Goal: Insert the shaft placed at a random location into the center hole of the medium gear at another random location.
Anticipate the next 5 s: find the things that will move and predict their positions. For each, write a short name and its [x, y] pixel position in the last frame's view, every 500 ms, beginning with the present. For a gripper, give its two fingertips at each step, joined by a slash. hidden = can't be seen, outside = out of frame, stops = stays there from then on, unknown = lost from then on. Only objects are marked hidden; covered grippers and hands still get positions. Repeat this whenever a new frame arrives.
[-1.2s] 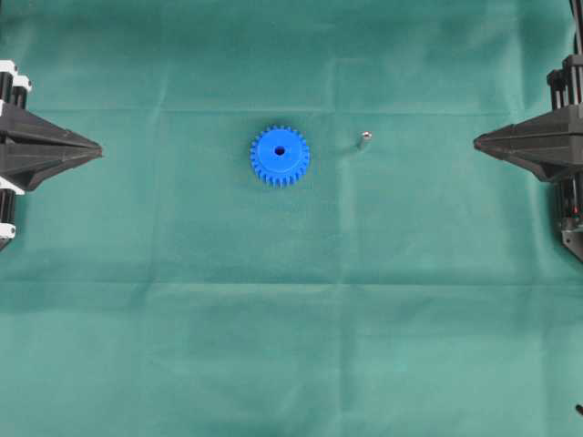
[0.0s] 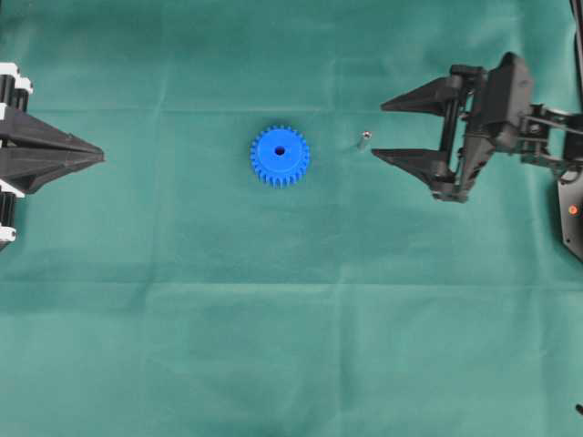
small metal shaft: [364, 140] [364, 140] [364, 140] [365, 138] [365, 126] [361, 123] [330, 126] [299, 129] [279, 132] [278, 138] [276, 138]
robot's right gripper: [369, 155]/[379, 103] [354, 158]/[367, 113] [353, 149]/[360, 124] [355, 140]/[357, 132] [356, 122]/[358, 114] [354, 120]/[356, 112] [305, 125]/[307, 117] [267, 130]/[269, 121] [267, 131]/[269, 123] [266, 138]/[268, 130] [264, 137]/[266, 130]

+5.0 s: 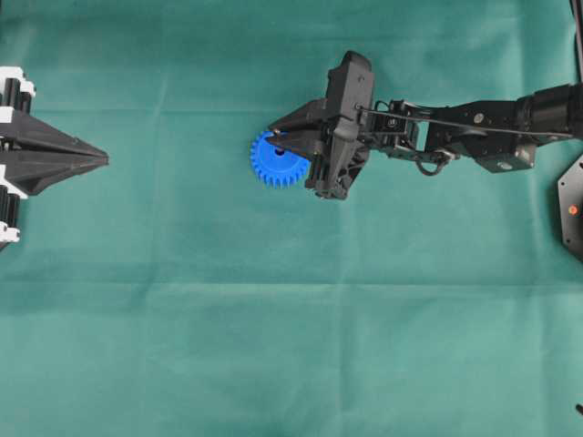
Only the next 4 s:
robot's right gripper: [264, 137]/[266, 129] [261, 131]/[263, 123] [264, 138]/[265, 130] [267, 145]/[268, 138] [268, 148]/[270, 140] [268, 150]/[270, 142] [266, 159]/[272, 134] [261, 163]/[272, 114] [268, 152]/[279, 99]

